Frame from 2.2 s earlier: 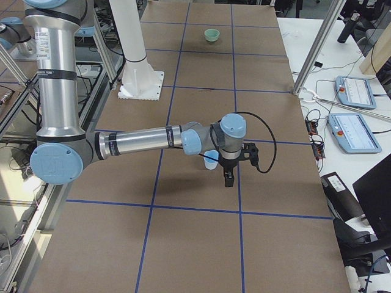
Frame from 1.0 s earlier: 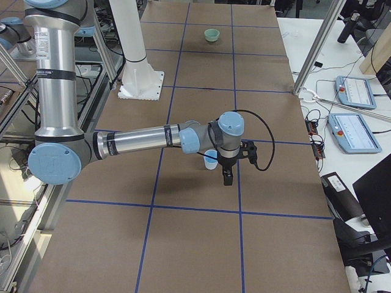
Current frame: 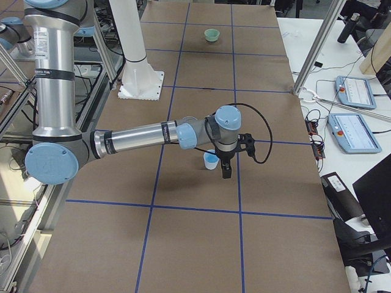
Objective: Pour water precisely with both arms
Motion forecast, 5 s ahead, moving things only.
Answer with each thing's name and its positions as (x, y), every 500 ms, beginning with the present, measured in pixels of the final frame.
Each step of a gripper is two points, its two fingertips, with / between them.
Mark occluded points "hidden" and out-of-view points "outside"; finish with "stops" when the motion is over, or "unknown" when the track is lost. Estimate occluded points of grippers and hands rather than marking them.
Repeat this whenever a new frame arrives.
green bowl: (212, 35) (212, 35) (212, 35) (212, 36) (212, 36) (212, 37) (220, 43) (220, 55) (214, 70) (210, 83) (209, 84)
robot's left gripper: outside/(227, 2) (225, 12)/(223, 16) (218, 24)/(216, 29) (216, 28)/(214, 32) (214, 31)/(214, 33) (213, 34)/(213, 34) (221, 37)/(221, 37) (219, 56)/(219, 56) (210, 72)/(210, 72) (209, 78)/(209, 78) (209, 79)/(209, 79)

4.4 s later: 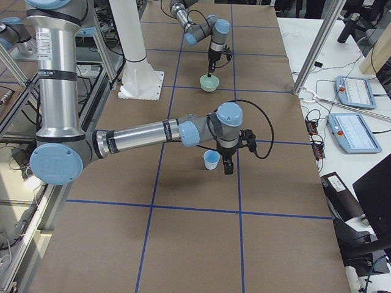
robot's left gripper: (209, 77)/(209, 77) (209, 79)/(209, 79) (209, 79)/(209, 79) (209, 76)/(210, 79) (210, 70)/(212, 76) (212, 68)/(214, 74) (213, 66)/(216, 72) stops
robot's right gripper: (223, 155)/(227, 173) (223, 156)/(227, 174) (223, 158)/(226, 176) (223, 160)/(226, 178) (221, 171)/(226, 189) (212, 170)/(219, 188) (207, 165)/(216, 182) (201, 159)/(210, 175) (197, 157)/(208, 170) stops

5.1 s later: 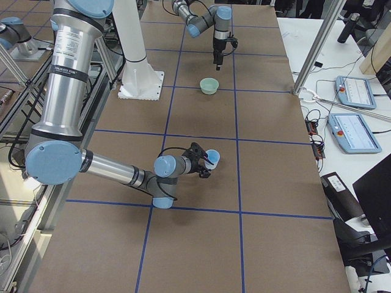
light blue cup: (211, 159) (211, 159) (211, 159) (211, 159) (211, 159) (211, 159) (211, 159) (212, 157) (214, 152) (217, 133) (219, 115)
robot's left gripper: (215, 65)/(218, 71) (215, 64)/(218, 70) (215, 63)/(217, 68) (215, 63)/(217, 68) (215, 62)/(218, 68) (215, 62)/(218, 68) (215, 62)/(218, 68) (215, 62)/(218, 68) (215, 61)/(217, 66) (218, 56)/(221, 62) (227, 48)/(230, 54)
robot's right gripper: (199, 158)/(210, 170) (201, 156)/(212, 168) (201, 156)/(212, 168) (202, 156)/(213, 168) (205, 156)/(215, 168) (205, 156)/(216, 168) (206, 155)/(217, 167) (208, 156)/(216, 166) (210, 149)/(218, 158) (216, 138)/(224, 147) (222, 117)/(230, 125)

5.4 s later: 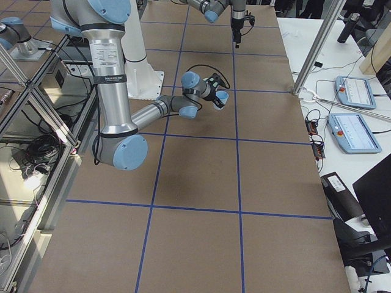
light blue cup: (221, 100) (207, 89) (203, 87) (203, 86) (203, 86) (203, 86) (204, 85) (205, 85) (206, 83) (210, 86) (216, 91)
robot's left gripper: (235, 43)/(237, 49) (241, 39)/(242, 45) (242, 37)/(243, 44) (241, 37)/(242, 44) (240, 37)/(241, 44) stops
robot's right gripper: (217, 99)/(223, 106) (206, 87)/(212, 92) (201, 85)/(208, 90) (199, 86)/(206, 89) (200, 87)/(207, 89) (200, 87)/(208, 88) (200, 87)/(209, 88) (201, 87)/(210, 87) (203, 85)/(211, 85) (203, 85)/(211, 87) (210, 80)/(216, 86)

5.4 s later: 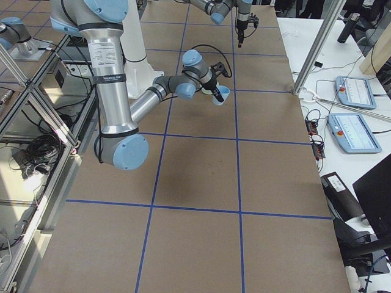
light blue cup: (221, 95) (220, 122) (220, 149) (218, 165) (216, 169) (214, 170) stops
robot's left gripper: (239, 41)/(239, 48) (239, 41)/(239, 48) (238, 42)/(239, 49) (238, 42)/(239, 49) (238, 42)/(239, 49) (238, 42)/(239, 49) (238, 42)/(239, 49) (238, 41)/(239, 48) (236, 42)/(237, 49) (222, 52)/(224, 59) (204, 67)/(205, 74)
robot's right gripper: (218, 94)/(222, 102) (223, 128)/(227, 139) (219, 154)/(225, 165) (214, 162)/(220, 173) (212, 166)/(219, 176) (210, 166)/(218, 178) (208, 167)/(216, 181) (199, 168)/(208, 183) (193, 165)/(202, 181) (220, 157)/(228, 176) (238, 168)/(246, 187)

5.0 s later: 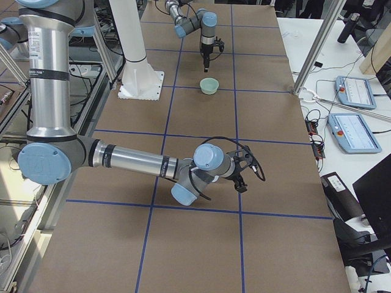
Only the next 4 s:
green bowl: (209, 86) (209, 86) (209, 86) (210, 85) (211, 84) (212, 83) (217, 69) (222, 54) (218, 39)
robot's left gripper: (205, 66)/(205, 73) (200, 75)/(200, 82) (208, 74)/(208, 81) (208, 78)/(209, 84) (209, 82)/(209, 83) (212, 79)/(212, 79) (219, 67)/(219, 67) (222, 49)/(222, 49) (218, 35)/(218, 36)
robot's right gripper: (238, 167)/(246, 186) (243, 178)/(253, 197) (243, 178)/(252, 197) (242, 176)/(251, 195) (242, 176)/(251, 195) (242, 175)/(252, 194) (243, 175)/(252, 194) (245, 172)/(255, 191) (246, 170)/(256, 188)

